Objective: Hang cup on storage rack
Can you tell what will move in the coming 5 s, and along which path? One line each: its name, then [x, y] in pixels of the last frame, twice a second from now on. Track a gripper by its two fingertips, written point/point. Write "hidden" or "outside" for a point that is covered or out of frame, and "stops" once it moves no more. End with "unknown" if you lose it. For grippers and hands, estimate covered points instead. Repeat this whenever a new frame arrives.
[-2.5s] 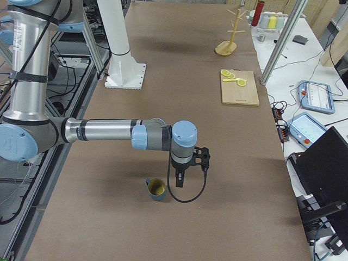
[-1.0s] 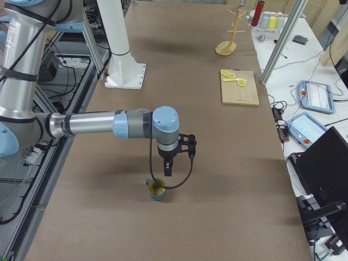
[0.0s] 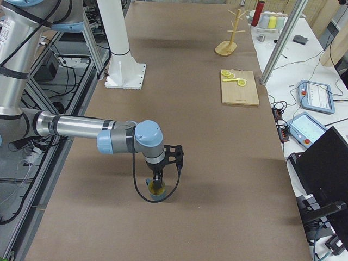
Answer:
blue mug with yellow interior: [157, 190] [157, 190] [157, 190] [157, 190] [157, 190] [157, 190] [157, 190] [163, 184] [176, 170] [188, 157] [197, 137]
robot's right gripper: [161, 165]/[161, 184] [156, 186]/[156, 205] [158, 188]/[157, 206] [159, 186]/[159, 204] [157, 187]/[158, 204] [158, 190]/[159, 204] [159, 191]/[160, 202] [162, 193]/[162, 196] [171, 186]/[171, 187] [187, 170]/[187, 171] [198, 141]/[197, 142]

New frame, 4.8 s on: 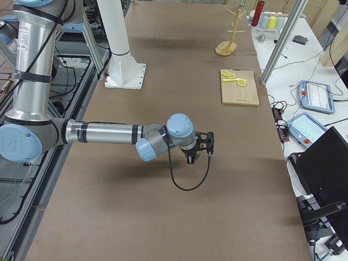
blue mug with yellow interior: [196, 149] [200, 121] [204, 92] [203, 83] [200, 78] [198, 72] stops
robot's right gripper: [195, 155]/[195, 156] [203, 122]/[203, 123] [205, 94]/[205, 94] [196, 79]/[196, 79] [195, 72]/[195, 72] [196, 71]/[196, 71] [195, 71]/[195, 71] stops

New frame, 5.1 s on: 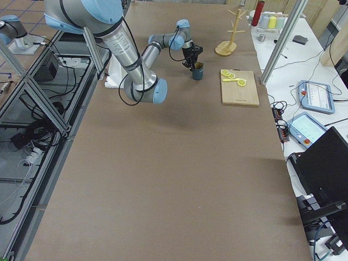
robot's left gripper: outside outside outside [211, 1]/[203, 4] [214, 15]/[205, 17] [213, 36]/[203, 39] [216, 48]/[206, 51] [214, 57]/[204, 60] [209, 62]/[200, 65] [209, 63]/[201, 67] [208, 66]/[201, 69]
robot's right gripper: [193, 71]/[192, 72] [200, 63]/[193, 70] [208, 68]/[202, 77] [216, 84]/[213, 94] [222, 109]/[222, 122] [221, 140]/[224, 156] [210, 162]/[212, 181] [207, 164]/[208, 184] stops

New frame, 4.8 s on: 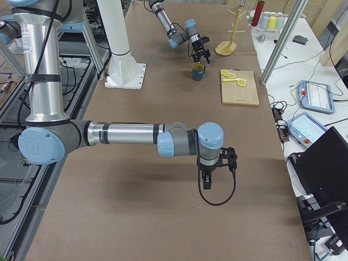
blue mug with yellow interior: [198, 71] [198, 71] [198, 72] [197, 72] [197, 72] [197, 72] [198, 72] [199, 69] [205, 59] [212, 48] [221, 38]
robot's left gripper: [209, 65]/[201, 68] [208, 67]/[202, 70] [207, 69]/[201, 71] [206, 70]/[201, 72] [205, 71]/[201, 72] [205, 71]/[202, 72] [204, 71]/[204, 71] [204, 70]/[204, 70] [206, 65]/[205, 65] [207, 56]/[207, 56] [216, 47]/[216, 47]

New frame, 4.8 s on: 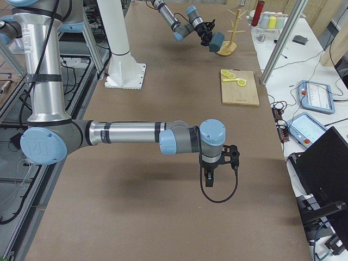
blue mug with yellow interior: [216, 42] [227, 32] [234, 27] [241, 22] [243, 20] [242, 21] [240, 22] stops
robot's left gripper: [211, 51]/[212, 50] [222, 42]/[222, 42] [231, 36]/[232, 36] [237, 31]/[238, 31] [239, 30]/[239, 29] [236, 31]/[237, 31] [234, 31]/[234, 31] stops
robot's right gripper: [207, 164]/[208, 183] [208, 163]/[209, 182] [208, 162]/[210, 181] [209, 161]/[210, 180] [209, 160]/[211, 179] stops

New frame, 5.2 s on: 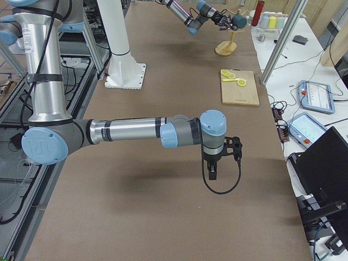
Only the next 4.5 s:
robot's left gripper: [233, 31]/[233, 31] [233, 31]/[233, 30] [230, 34]/[235, 26] [227, 34]/[234, 23] [221, 28]/[228, 17] [213, 24]/[221, 13] [210, 14]/[216, 4] [213, 3]/outside outside outside

